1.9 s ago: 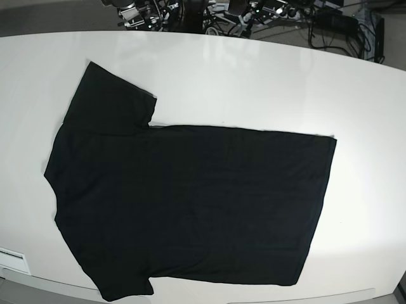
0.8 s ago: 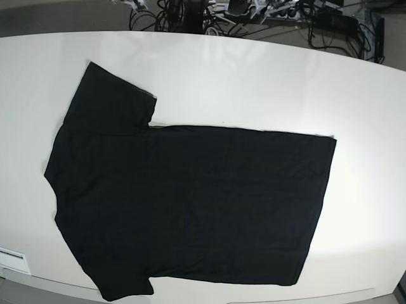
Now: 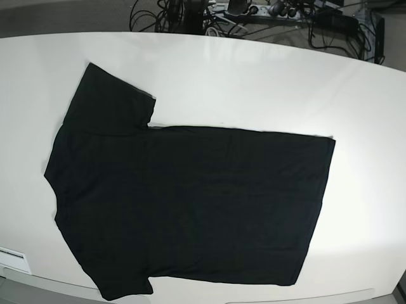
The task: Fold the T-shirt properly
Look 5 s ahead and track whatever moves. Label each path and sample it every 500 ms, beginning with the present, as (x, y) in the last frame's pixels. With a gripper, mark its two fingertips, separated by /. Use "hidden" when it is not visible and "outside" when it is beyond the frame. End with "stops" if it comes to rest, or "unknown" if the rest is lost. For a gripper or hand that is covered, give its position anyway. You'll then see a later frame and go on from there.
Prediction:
black T-shirt: (173, 195) (173, 195) (173, 195) (173, 195) (172, 196) (172, 196) (169, 193) (162, 170) (157, 137) (155, 129) (154, 139)
robot's left gripper: outside (323, 58)/(323, 58) (337, 120)/(337, 119) (324, 128)/(323, 106) (317, 143)/(320, 123) (310, 142)/(311, 141) (306, 143)/(306, 141) (306, 113)/(306, 112) (320, 72)/(320, 71) (320, 58)/(320, 56) (302, 119)/(302, 118)
robot's right gripper: outside outside (126, 55)/(125, 55) (126, 71)/(125, 72) (126, 71)/(125, 72) (134, 60)/(116, 75) (109, 88)/(108, 90) (88, 68)/(87, 69) (77, 20)/(75, 22) (71, 12)/(70, 13) (75, 94)/(73, 95)

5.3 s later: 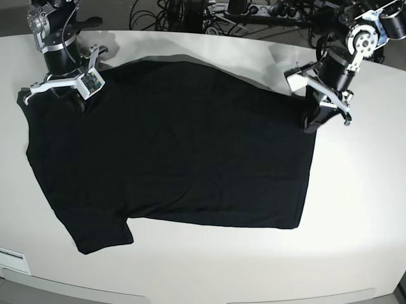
black T-shirt: (155, 148) (156, 155) (156, 158) (155, 159) (155, 152) (155, 129) (157, 110) (157, 104) stops
robot's left gripper: (302, 130)/(301, 129) (311, 149)/(310, 147) (332, 173)/(322, 167) (293, 152)/(293, 152) (280, 132)/(279, 132) (297, 88)/(296, 88) (298, 80)/(298, 80) (294, 85)/(293, 84) (336, 140)/(335, 140) (359, 170)/(345, 171) (322, 177)/(309, 179)
robot's right gripper: (84, 114)/(82, 115) (67, 137)/(65, 138) (58, 155)/(45, 158) (80, 134)/(79, 134) (65, 109)/(64, 109) (70, 70)/(69, 70) (71, 51)/(70, 52) (66, 56)/(65, 57) (46, 87)/(45, 88) (58, 92)/(40, 98) (58, 92)/(38, 99)

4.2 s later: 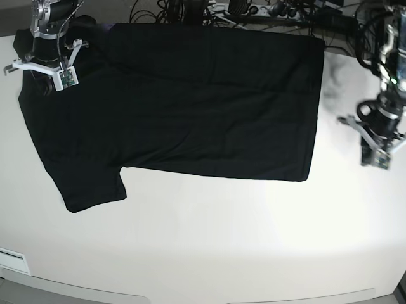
black T-shirt: (157, 103) (157, 103) (157, 103) (157, 103) (158, 103) (159, 103) (161, 104) (166, 107) (171, 109) (178, 107) (179, 98)
robot's left gripper: (359, 164)/(358, 164) (351, 172)/(339, 176) (304, 178)/(292, 179) (289, 174)/(288, 174) (290, 173)/(289, 173) (290, 174)/(289, 174) (290, 174)/(289, 174) (289, 174)/(288, 174) (290, 189)/(289, 189) (292, 183)/(292, 183) (297, 173)/(296, 172)
robot's right gripper: (50, 93)/(47, 94) (59, 92)/(38, 98) (58, 92)/(38, 98) (53, 123)/(31, 128) (59, 183)/(39, 185) (52, 184)/(39, 178) (67, 185)/(55, 181) (66, 186)/(65, 185) (64, 179)/(63, 179) (60, 144)/(59, 145) (49, 122)/(48, 123)

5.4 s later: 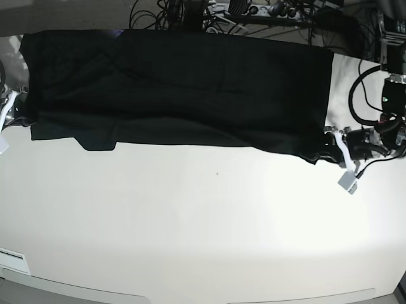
black T-shirt: (178, 90) (179, 84) (179, 80) (179, 79) (179, 79) (179, 79) (175, 81) (155, 91) (135, 100) (131, 102) (131, 102)
robot's left gripper: (300, 156)/(300, 155) (308, 133)/(307, 132) (309, 122)/(309, 121) (312, 121)/(312, 120) (319, 116)/(311, 100) (318, 121)/(309, 106) (320, 126)/(310, 111) (347, 146)/(331, 135) (346, 146)/(330, 136) (333, 156)/(316, 152) (293, 142)/(277, 142)
robot's right gripper: (38, 123)/(37, 124) (39, 118)/(38, 118) (40, 104)/(40, 105) (41, 103)/(40, 103) (46, 103)/(34, 112) (58, 120)/(58, 120) (88, 104)/(87, 104) (91, 111)/(91, 111) (50, 112)/(49, 112) (42, 119)/(31, 116) (42, 117)/(32, 114)

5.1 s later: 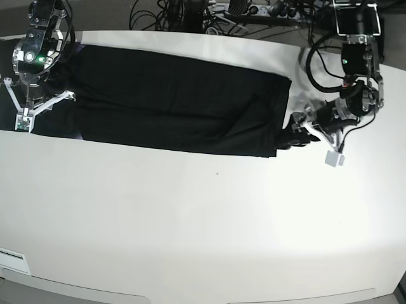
black T-shirt: (131, 102) (131, 102) (131, 102) (186, 106) (192, 107) (174, 107) (163, 107) (157, 108) (150, 108) stops
robot's left gripper: (284, 138)/(269, 138) (254, 127)/(241, 125) (251, 127)/(249, 127) (308, 135)/(306, 135) (307, 137)/(306, 136) (277, 136)/(276, 135) (213, 130)/(212, 129) (197, 134)/(196, 133) (183, 134)/(174, 123) (177, 123)/(176, 123) (144, 101)/(139, 90)
robot's right gripper: (43, 117)/(33, 114) (42, 117)/(32, 114) (58, 134)/(47, 133) (84, 114)/(83, 114) (86, 111)/(85, 111) (88, 107)/(88, 107) (89, 106)/(88, 106) (92, 105)/(91, 105) (97, 103)/(96, 103) stops

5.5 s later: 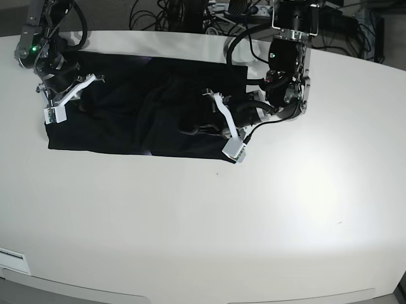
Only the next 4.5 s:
black T-shirt: (147, 106) (148, 106) (152, 106) (154, 106) (137, 114) (120, 122) (103, 130) (127, 135) (148, 136) (160, 135)
robot's left gripper: (177, 129)/(176, 129) (188, 110)/(187, 110) (200, 108)/(200, 108) (202, 108)/(202, 108) (201, 107)/(201, 107) (229, 134)/(219, 125) (240, 134)/(230, 125) (237, 132)/(228, 124) (237, 133)/(228, 124) (226, 128)/(226, 128)
robot's right gripper: (97, 103)/(96, 103) (97, 115)/(88, 117) (69, 117)/(49, 116) (91, 111)/(78, 109) (100, 110)/(98, 110) (53, 125)/(50, 125) (60, 151)/(57, 152) (108, 161)/(106, 162) (197, 138)/(177, 160) (169, 180)/(168, 181)

